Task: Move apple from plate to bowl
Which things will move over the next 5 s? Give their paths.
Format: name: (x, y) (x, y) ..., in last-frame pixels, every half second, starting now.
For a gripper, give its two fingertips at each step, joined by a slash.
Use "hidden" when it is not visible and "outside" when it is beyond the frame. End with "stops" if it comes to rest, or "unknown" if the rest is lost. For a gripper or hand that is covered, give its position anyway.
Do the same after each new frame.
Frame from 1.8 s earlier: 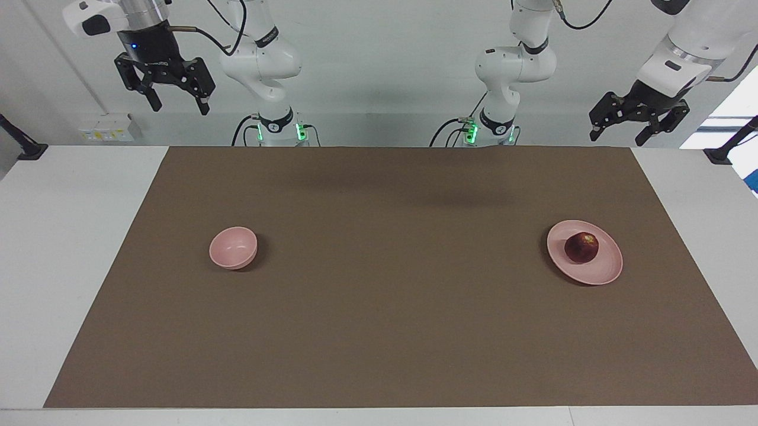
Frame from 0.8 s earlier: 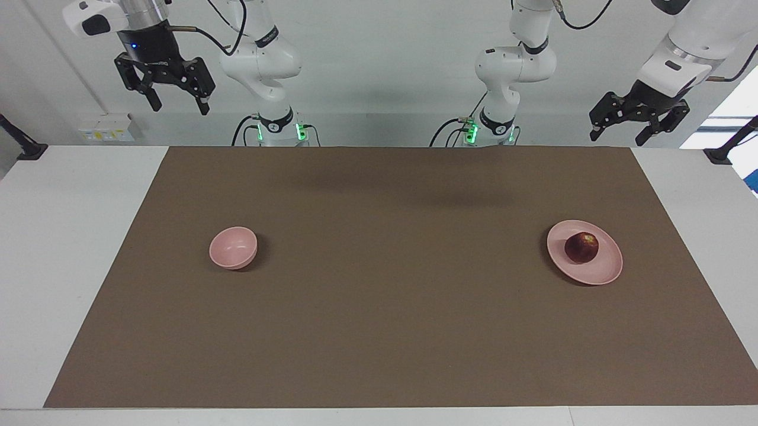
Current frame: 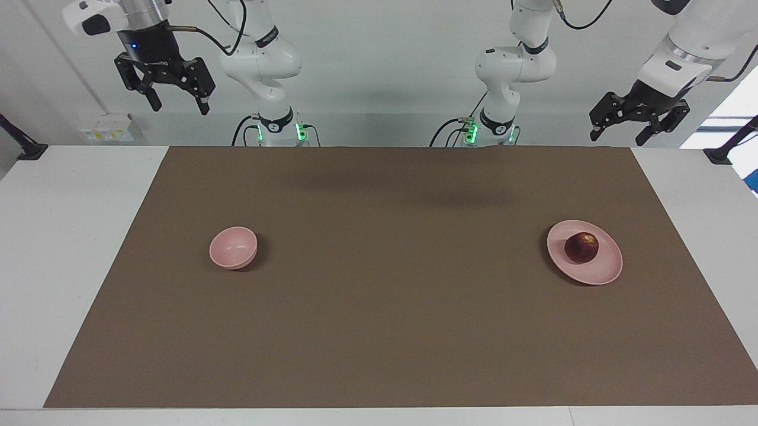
robot's left gripper: (595, 138)/(638, 142) (594, 138)/(637, 142) (592, 138)/(635, 143) (592, 149)/(635, 153) (581, 180)/(623, 187) (578, 203)/(616, 210) (572, 231)/(608, 238) (568, 239)/(603, 245) (568, 242)/(602, 247) (572, 246)/(598, 250) (567, 239)/(595, 244)

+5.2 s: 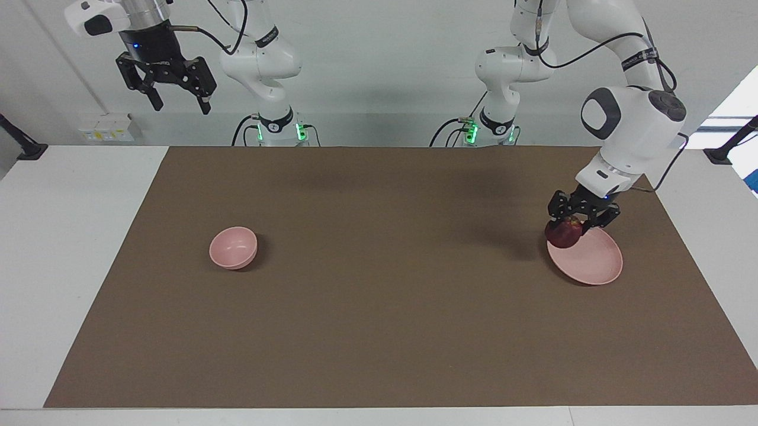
dark red apple: (564, 232) (494, 222) (441, 210) (399, 199) (380, 193) (370, 189) stops
robot's left gripper: (549, 226)/(575, 232) (481, 217)/(503, 223) (433, 206)/(453, 213) (392, 192)/(411, 200) (375, 185)/(392, 194) (365, 180)/(381, 190) stops
robot's right gripper: (161, 107)/(205, 111) (166, 118)/(208, 122) (169, 166)/(211, 168) (157, 207)/(198, 210) (202, 207)/(229, 215) (276, 201)/(291, 217) (331, 198)/(345, 218) (341, 180)/(358, 200) (352, 177)/(370, 196) (359, 177)/(377, 197) (363, 181)/(379, 196)

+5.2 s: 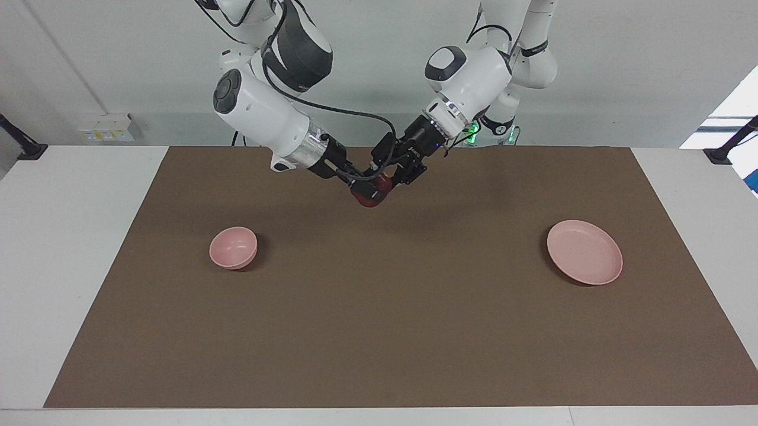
dark red apple: (371, 189) (365, 192) (320, 189) (244, 207) (223, 232) (226, 241) (229, 245) stops
robot's left gripper: (366, 179)/(382, 191) (366, 174)/(388, 190) (387, 181)/(413, 193) (448, 186)/(480, 192) (491, 194)/(525, 198) (543, 181)/(585, 183) (582, 143)/(626, 146) (587, 139)/(631, 142) stops
robot's right gripper: (363, 181)/(379, 196) (358, 182)/(373, 198) (311, 181)/(330, 192) (233, 203)/(259, 207) (209, 231)/(239, 231) (212, 240)/(241, 240) (215, 244)/(243, 244) (218, 244)/(245, 243) (221, 246)/(250, 246) (212, 244)/(247, 244) (212, 214)/(248, 219)

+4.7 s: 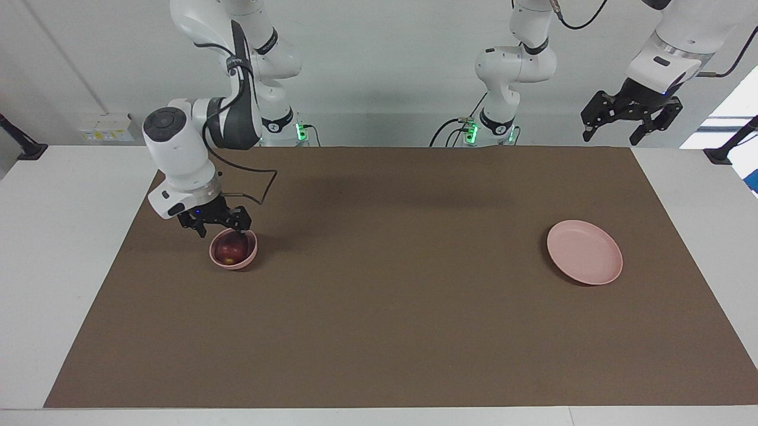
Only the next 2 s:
robot's right gripper: (206, 235)/(241, 236) (219, 207)/(256, 211) (188, 142)/(229, 149) (171, 114)/(215, 119) (170, 117)/(214, 119)

